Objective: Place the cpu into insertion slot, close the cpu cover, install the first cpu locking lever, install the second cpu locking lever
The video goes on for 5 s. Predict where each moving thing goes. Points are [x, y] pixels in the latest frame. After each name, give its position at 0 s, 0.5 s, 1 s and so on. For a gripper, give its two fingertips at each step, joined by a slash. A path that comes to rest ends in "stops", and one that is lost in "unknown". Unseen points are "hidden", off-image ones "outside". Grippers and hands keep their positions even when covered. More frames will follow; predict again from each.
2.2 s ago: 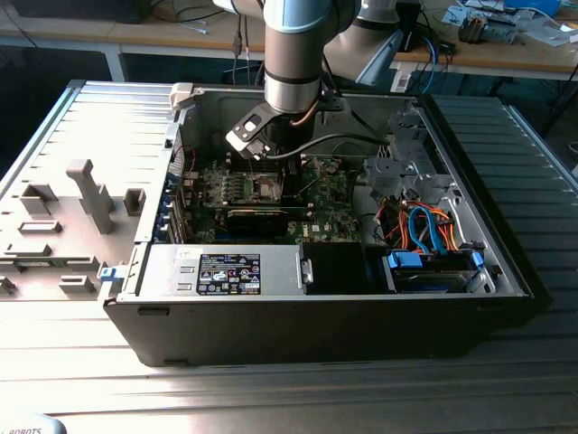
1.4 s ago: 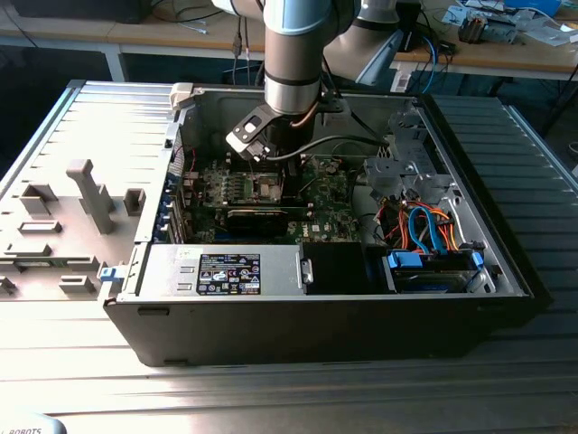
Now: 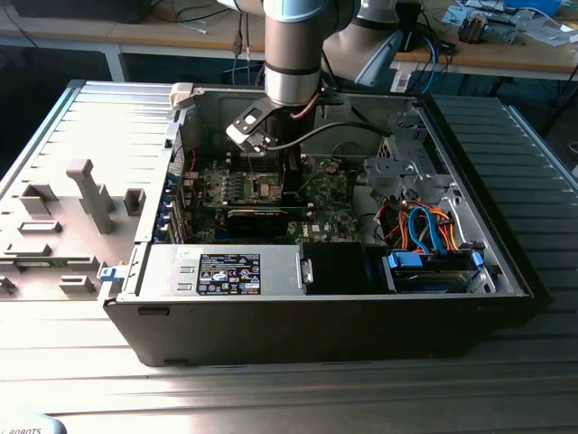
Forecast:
gripper: [288, 202]/[285, 186] [288, 201]/[285, 185] [287, 199]/[284, 184] [287, 198]/[284, 183] [287, 198]/[284, 183] [291, 198]/[287, 183] [300, 198]/[296, 183] [298, 198]/[294, 183] [294, 198]/[291, 183] [289, 195]/[286, 179] [287, 194]/[283, 177]

